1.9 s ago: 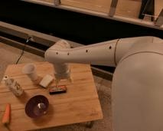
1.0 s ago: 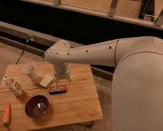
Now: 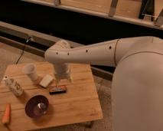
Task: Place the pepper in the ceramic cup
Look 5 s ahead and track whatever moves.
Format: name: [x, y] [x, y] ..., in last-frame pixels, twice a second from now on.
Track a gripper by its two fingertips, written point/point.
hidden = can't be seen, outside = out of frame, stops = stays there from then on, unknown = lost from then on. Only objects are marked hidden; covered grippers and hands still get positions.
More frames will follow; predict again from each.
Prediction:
robot's right gripper: [58, 86]/[73, 85] [58, 86]/[73, 85] [53, 84]/[69, 81] [35, 89]/[51, 82] [15, 101]/[33, 89] [2, 112]/[20, 97] outside/[13, 101] outside/[12, 105] outside/[8, 110] outside/[6, 116] outside/[6, 116]

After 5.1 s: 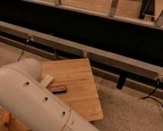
robot's right gripper: outside/[7, 113] outside/[11, 91] outside/[18, 71] outside/[17, 71] outside/[16, 71] outside/[16, 71] outside/[7, 76] outside/[3, 85] outside/[4, 93] outside/[5, 98] outside/[6, 101]

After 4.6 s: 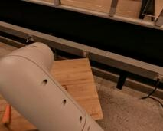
orange pepper: [7, 114] [7, 114] [7, 114] [7, 114] [7, 114] [7, 114] [7, 114] [6, 113] [5, 112] [1, 103] [3, 90]
robot's right gripper: outside/[5, 99] outside/[7, 101] outside/[8, 106] outside/[10, 109] outside/[11, 110] outside/[12, 110] outside/[13, 110] [1, 120]/[10, 114] [3, 115]/[5, 114] [0, 99]/[1, 98] outside

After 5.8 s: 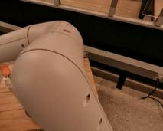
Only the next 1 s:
robot's right gripper: [4, 67]/[6, 67] [15, 63]/[16, 62] [19, 59]/[20, 58]

